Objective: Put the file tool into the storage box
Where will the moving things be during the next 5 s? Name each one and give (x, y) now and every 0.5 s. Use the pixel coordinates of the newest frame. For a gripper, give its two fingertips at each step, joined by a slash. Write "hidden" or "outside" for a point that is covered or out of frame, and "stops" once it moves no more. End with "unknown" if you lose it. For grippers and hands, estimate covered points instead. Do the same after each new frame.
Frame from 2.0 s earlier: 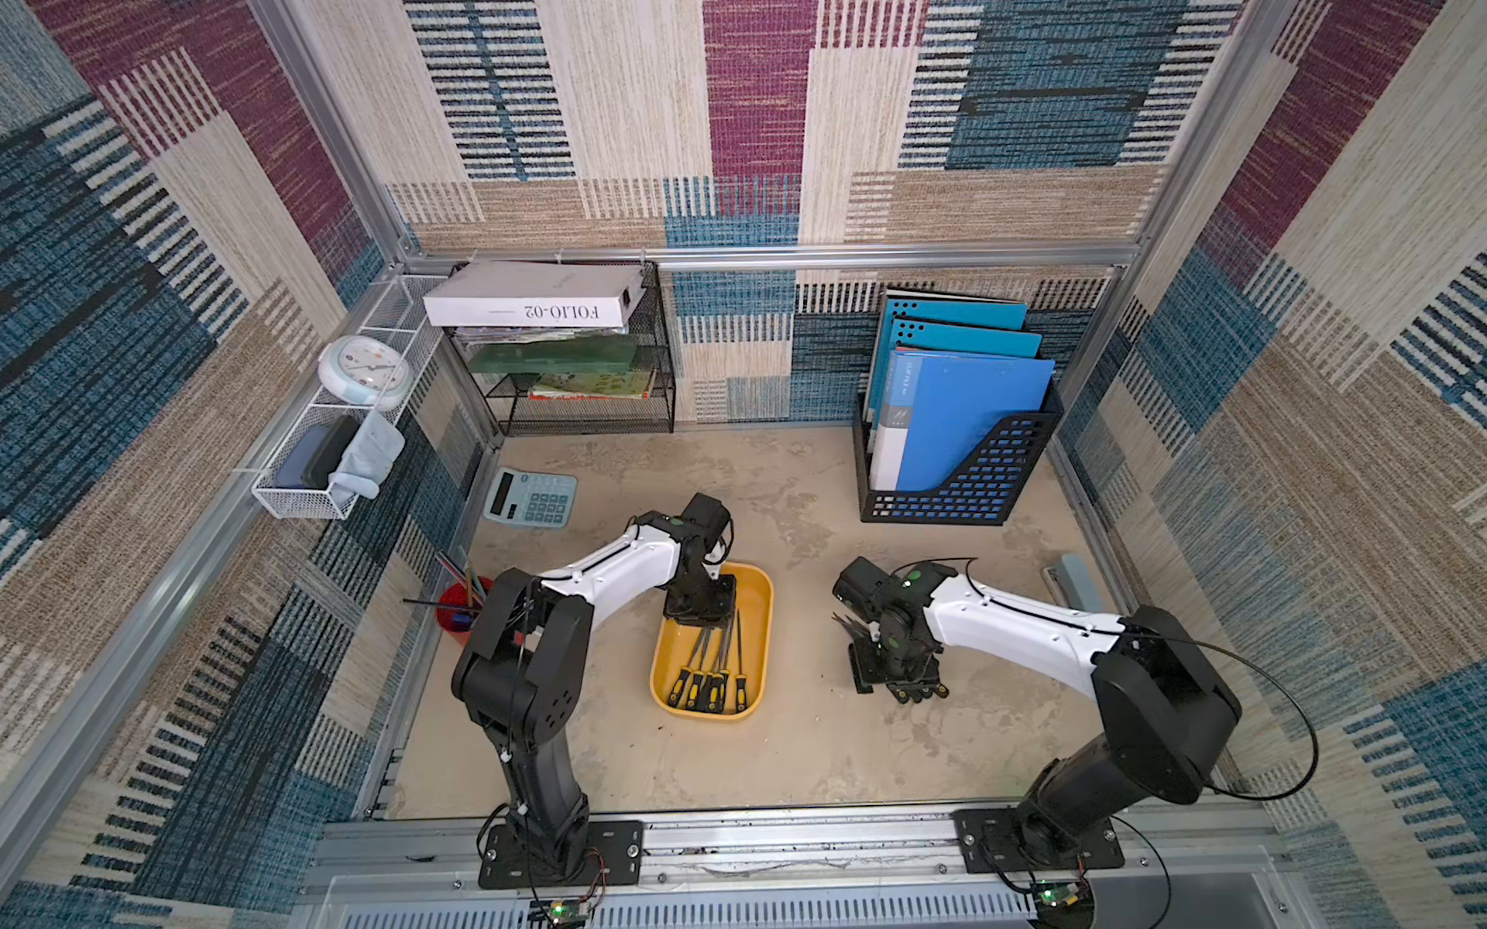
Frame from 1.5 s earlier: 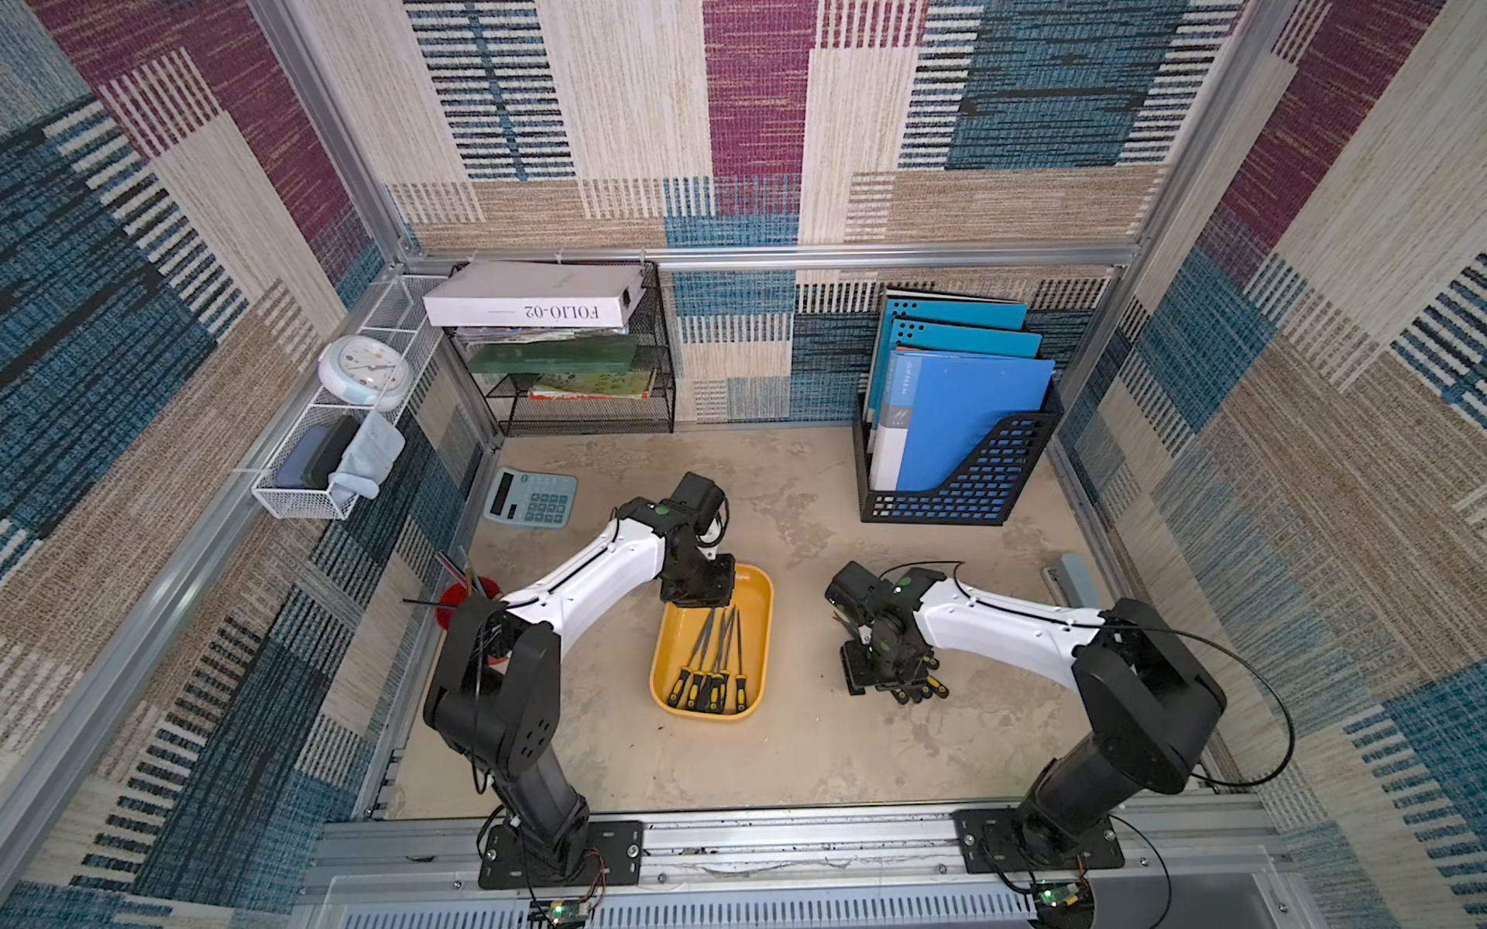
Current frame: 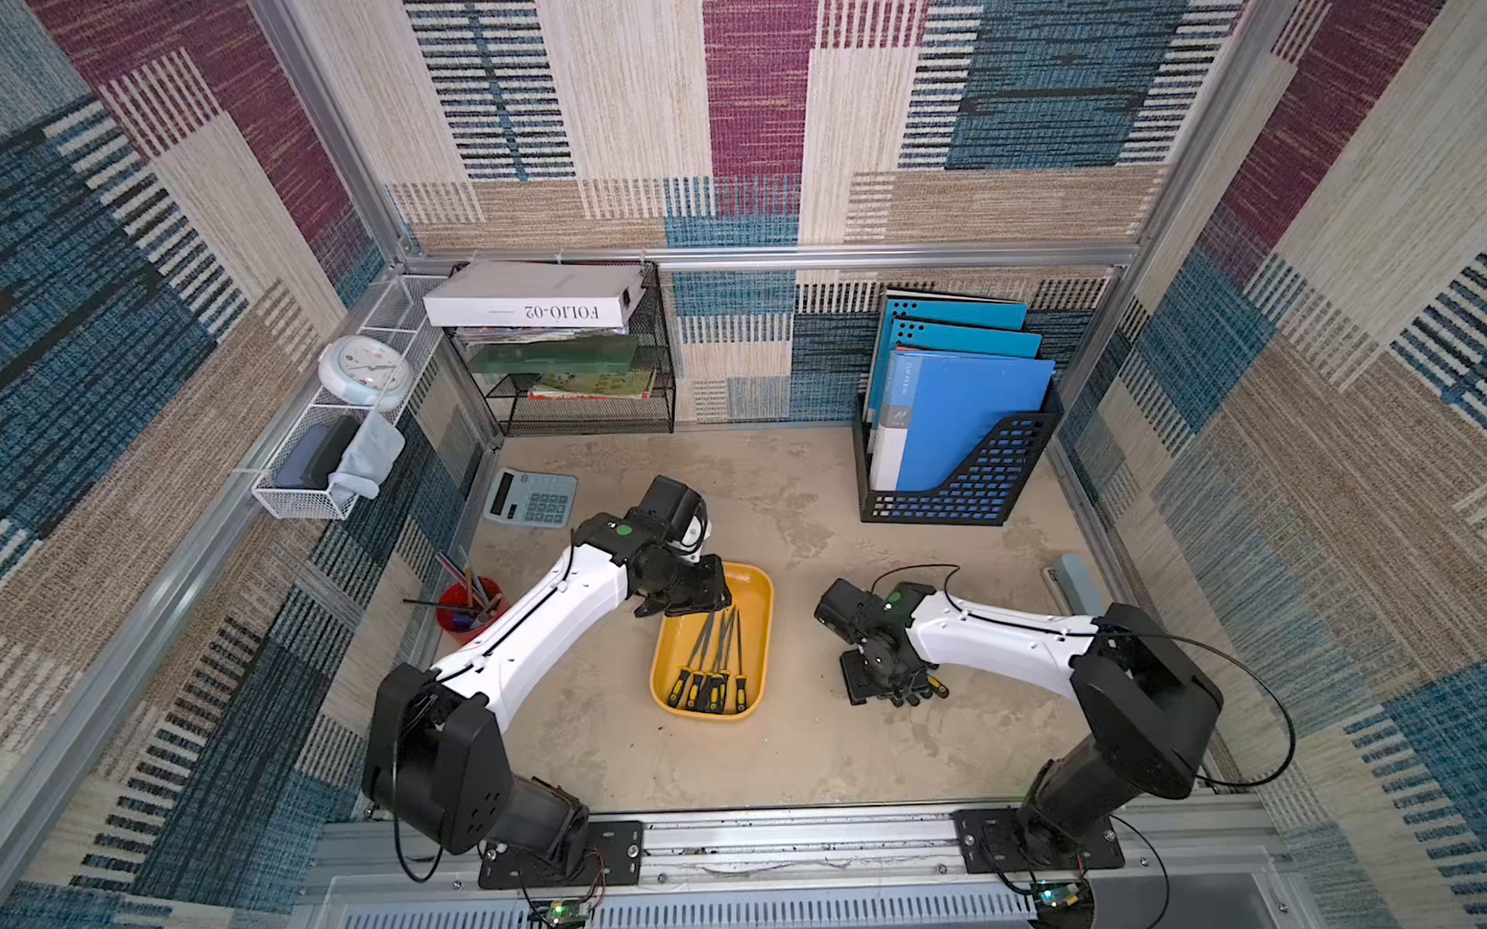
file with black and yellow handle: (874, 657) (858, 657) (839, 654) (814, 647) (773, 654) (741, 656) (706, 659) (681, 663) stops
file with black and yellow handle: hidden hidden hidden hidden hidden hidden hidden (874, 664) (874, 664) (868, 663) (839, 655)
robot's left gripper: (707, 605)/(730, 602) (704, 608)/(726, 604) (701, 606)/(722, 602) (734, 625)/(760, 612) (748, 622)/(771, 610) (735, 592)/(737, 590) (695, 598)/(697, 598) (686, 622)/(691, 622) (682, 615)/(696, 614) (684, 587)/(700, 585) (695, 596)/(719, 589)
robot's right gripper: (857, 693)/(896, 685) (850, 702)/(882, 696) (853, 701)/(863, 699) (824, 699)/(833, 698) (773, 702)/(782, 700) (745, 681)/(789, 676) (839, 648)/(888, 656) (859, 689)/(904, 690) (869, 703)/(908, 699) (872, 706)/(888, 702) (841, 695)/(850, 692)

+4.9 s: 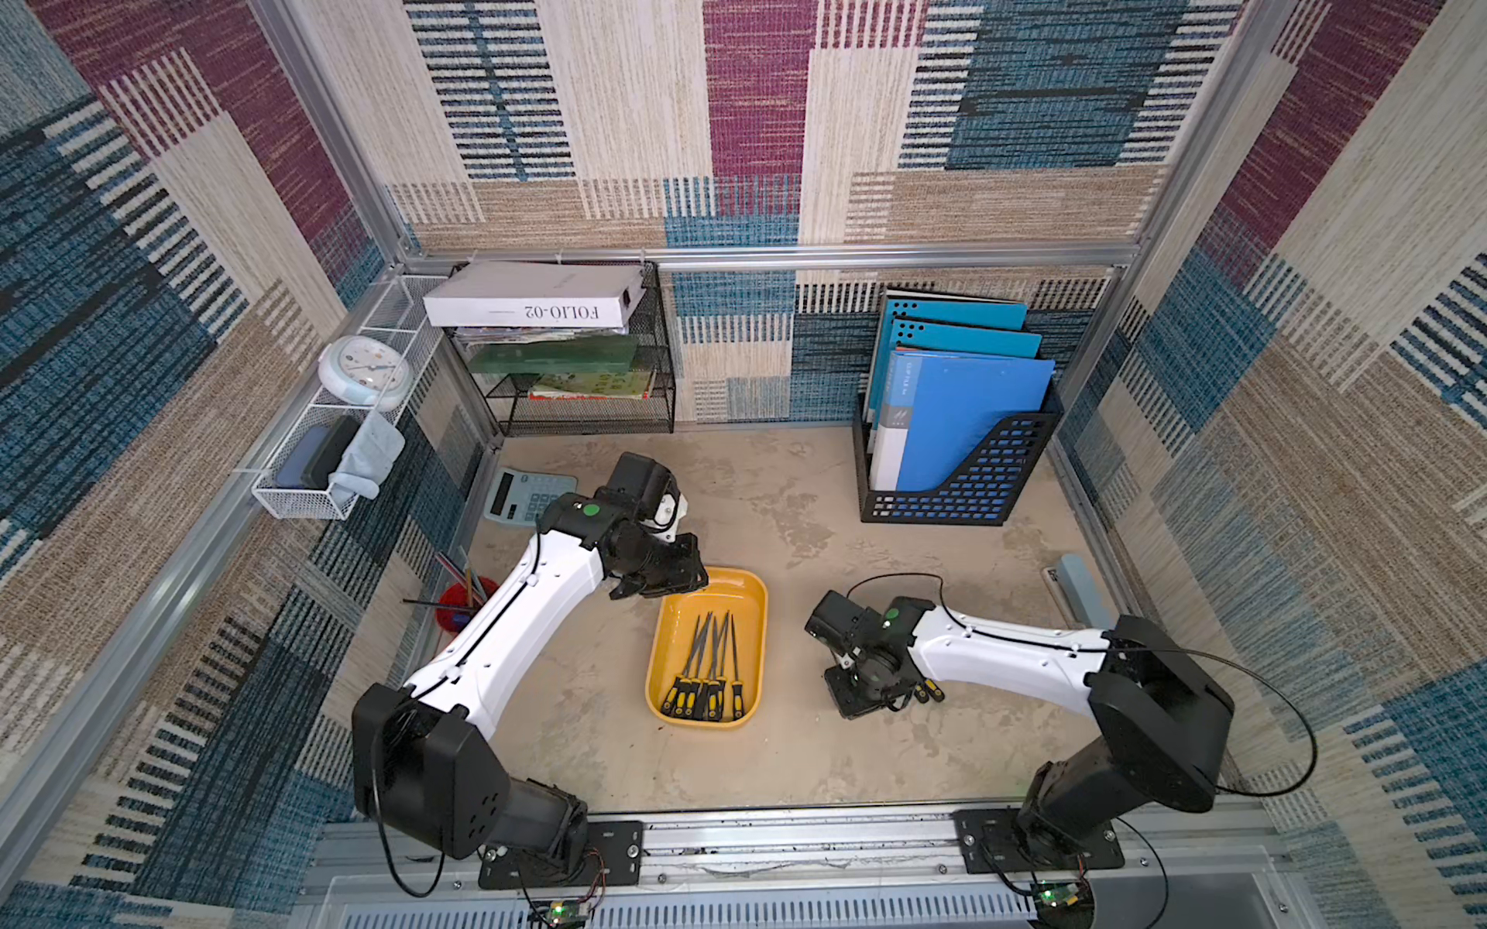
file with black and yellow handle: (853, 660) (802, 641) (772, 649) (739, 653) (695, 653) (695, 667) stops
robot's left gripper: (688, 585)/(707, 582) (731, 613)/(759, 596) (744, 615)/(769, 600) (742, 598)/(745, 597) (706, 602)/(708, 602) (696, 623)/(700, 623) (696, 608)/(706, 608) (696, 593)/(706, 592) stops
robot's right gripper: (848, 704)/(858, 700) (808, 693)/(817, 690) (766, 700)/(775, 698) (742, 687)/(784, 680) (818, 656)/(866, 661) (869, 680)/(917, 675) (876, 689)/(918, 680) (878, 694)/(907, 687) (873, 700)/(897, 696) (877, 717)/(902, 712) (874, 708)/(883, 706)

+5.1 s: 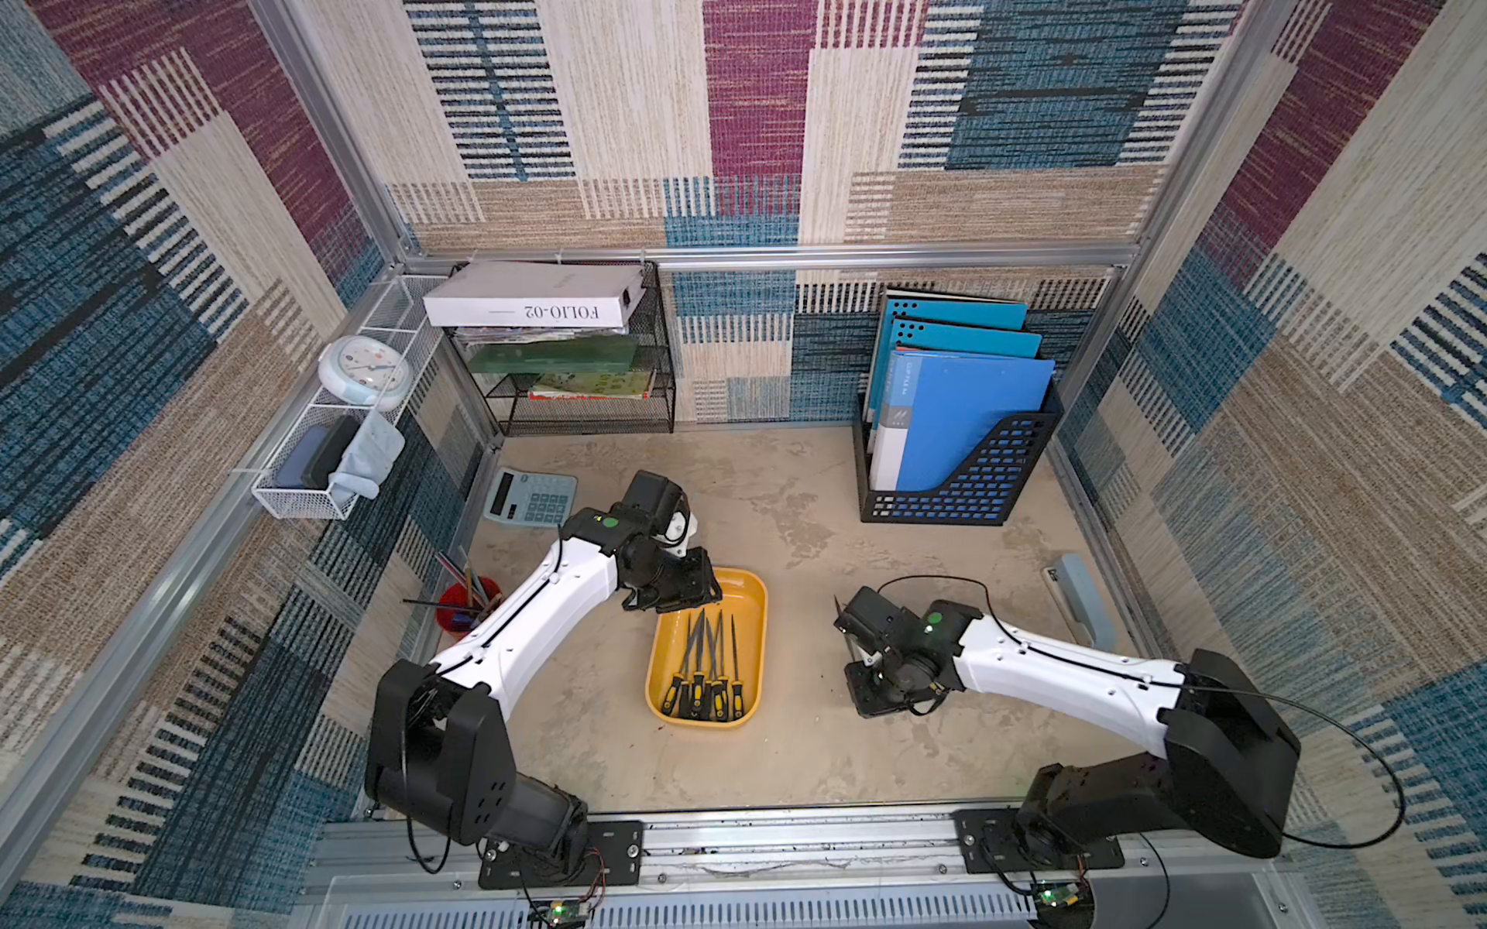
file with black and yellow handle: (855, 653) (785, 650) (758, 653) (713, 649) (678, 660) stops
file with black and yellow handle: hidden hidden hidden (899, 653) (899, 653) (898, 652) (887, 649) (850, 641) (785, 643) (753, 646) (720, 642)
robot's left gripper: (700, 602)/(721, 597) (745, 616)/(769, 601) (752, 605)/(755, 603) (709, 585)/(711, 584) (685, 620)/(687, 619) (675, 625)/(687, 624) (679, 603)/(691, 602) (692, 587)/(716, 578) (732, 607)/(764, 588) (752, 599)/(753, 598) (710, 587)/(713, 586)
robot's right gripper: (860, 703)/(869, 701) (792, 703)/(800, 701) (763, 703)/(772, 701) (794, 640)/(835, 643) (872, 672)/(917, 665) (892, 683)/(935, 671) (899, 692)/(915, 688) (857, 678)/(865, 676) (788, 679)/(796, 678) (755, 677)/(763, 676) (781, 613)/(820, 619)

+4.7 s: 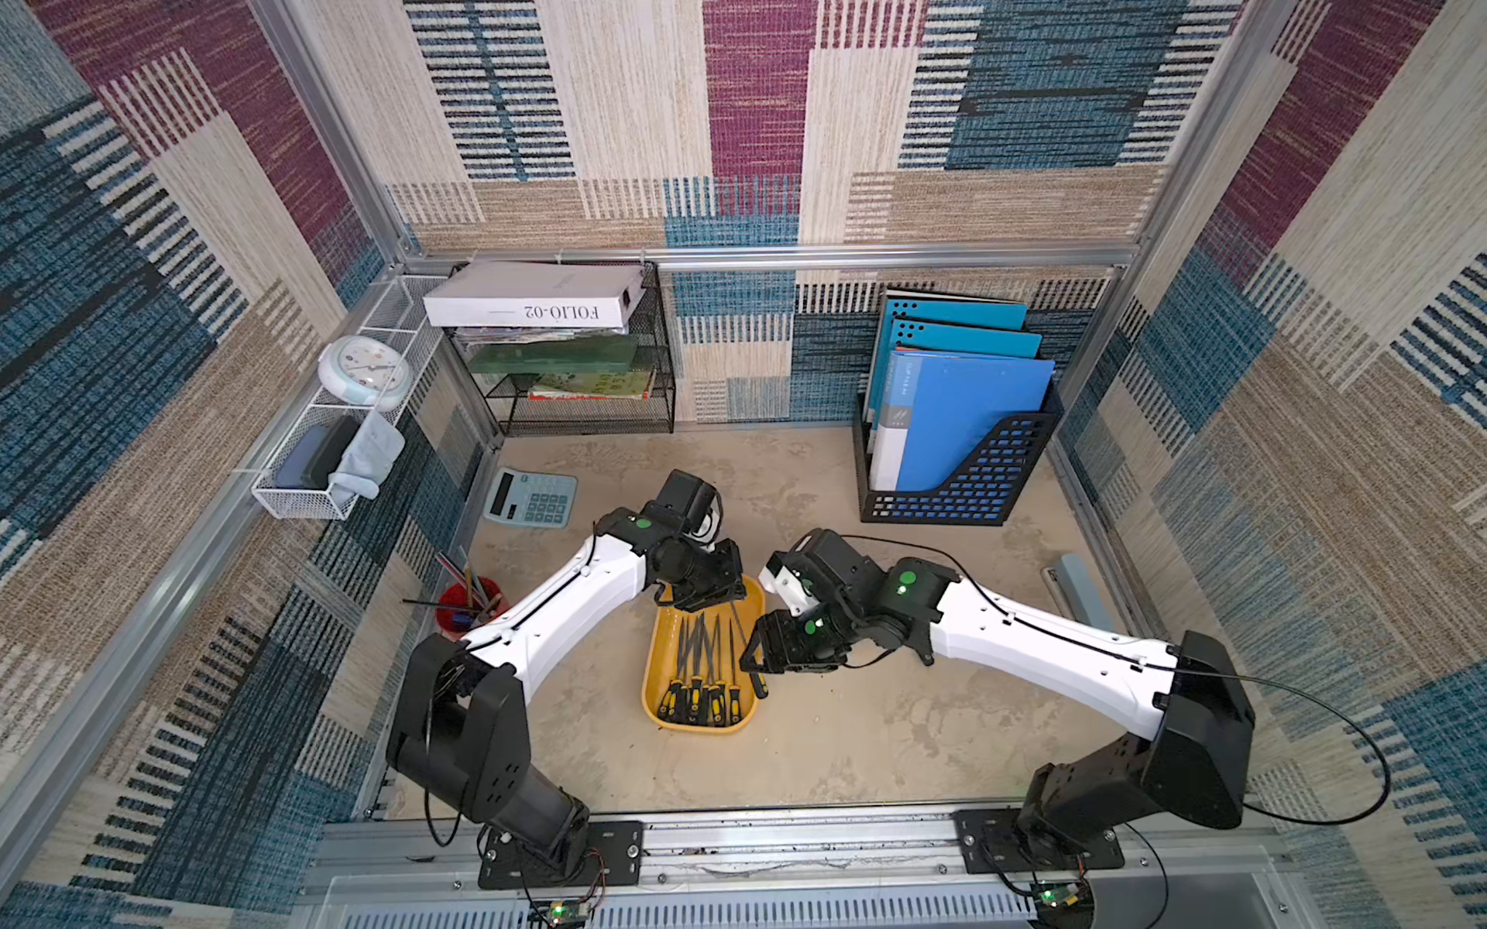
file with black and yellow handle: (746, 643) (703, 642) (683, 651) (676, 664) stops
file with black and yellow handle: hidden (904, 620) (904, 620) (904, 620) (899, 620) (864, 622) (827, 625) (790, 627) (758, 625) (734, 637) (721, 658)
robot's left gripper: (743, 594)/(745, 593) (703, 583)/(705, 583) (688, 614)/(690, 614) (681, 627)/(688, 626) (686, 603)/(698, 601) (701, 576)/(713, 573) (756, 589)/(781, 576) (766, 589)/(791, 576) (776, 587)/(778, 586) (737, 592)/(740, 591) (735, 621)/(737, 620)
robot's right gripper: (742, 664)/(774, 664) (816, 609)/(858, 616) (878, 640)/(924, 634) (892, 645)/(934, 636) (895, 650)/(915, 647) (889, 657)/(897, 656) (827, 645)/(835, 644) (790, 663)/(798, 662) (768, 655)/(790, 656) (787, 612)/(831, 617) (794, 623)/(838, 627)

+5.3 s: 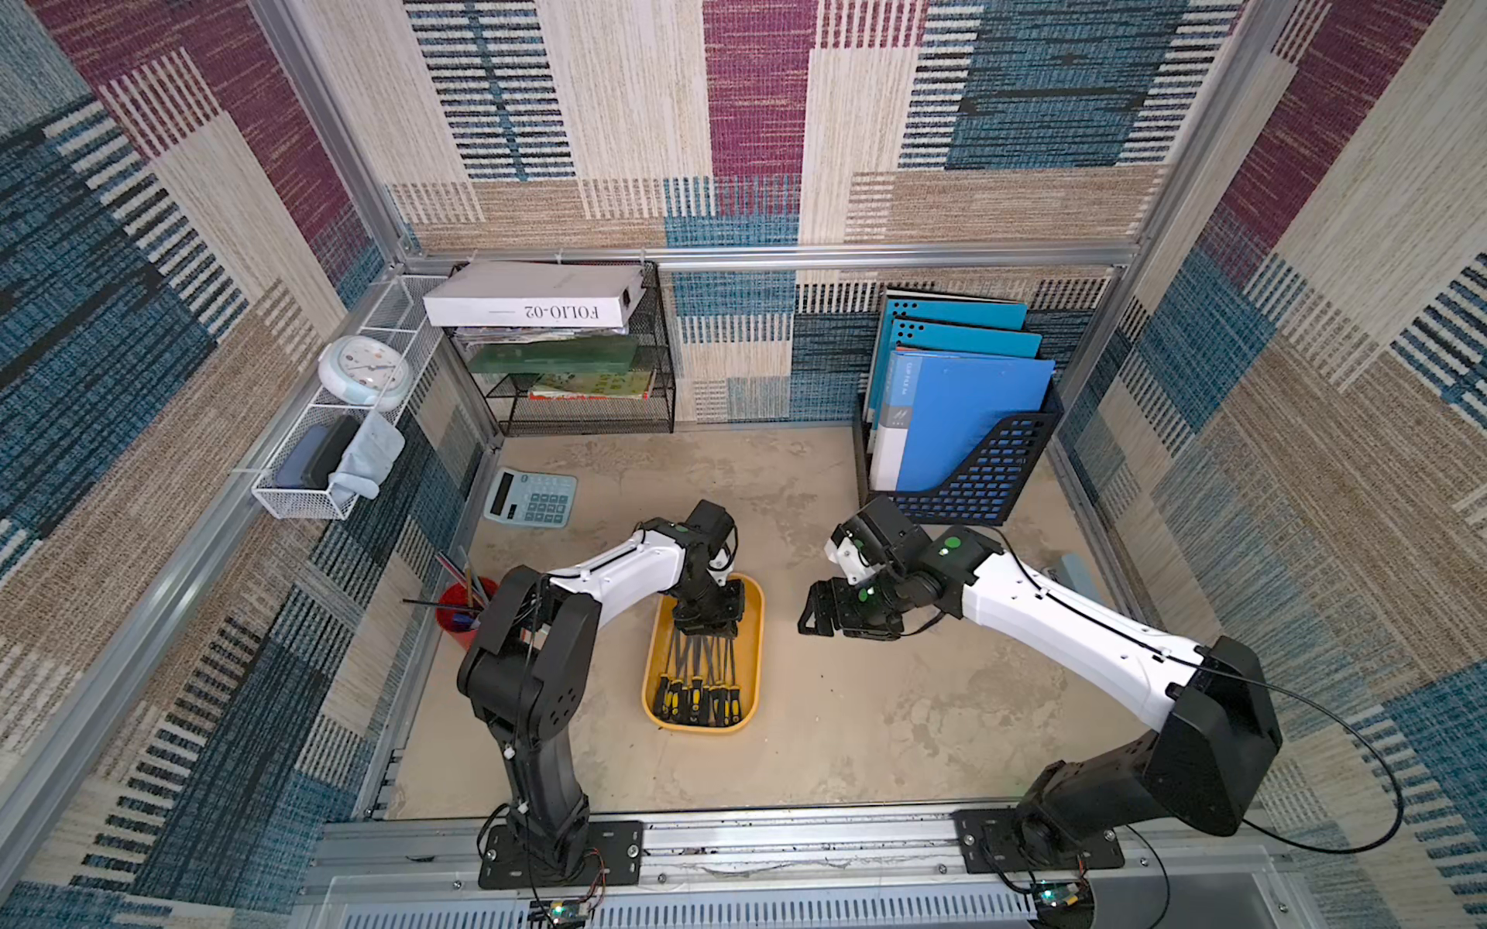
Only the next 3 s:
robot's left gripper: (733, 634)/(736, 634) (723, 621)/(743, 618) (651, 524)/(714, 511) (511, 592)/(579, 563) (521, 597)/(584, 579) (541, 578)/(599, 565) (543, 570)/(600, 557)
robot's right gripper: (800, 628)/(843, 631) (809, 620)/(852, 623) (895, 536)/(959, 538) (981, 548)/(1048, 562) (1001, 569)/(1067, 585) (977, 548)/(1039, 556) (976, 544)/(1036, 551)

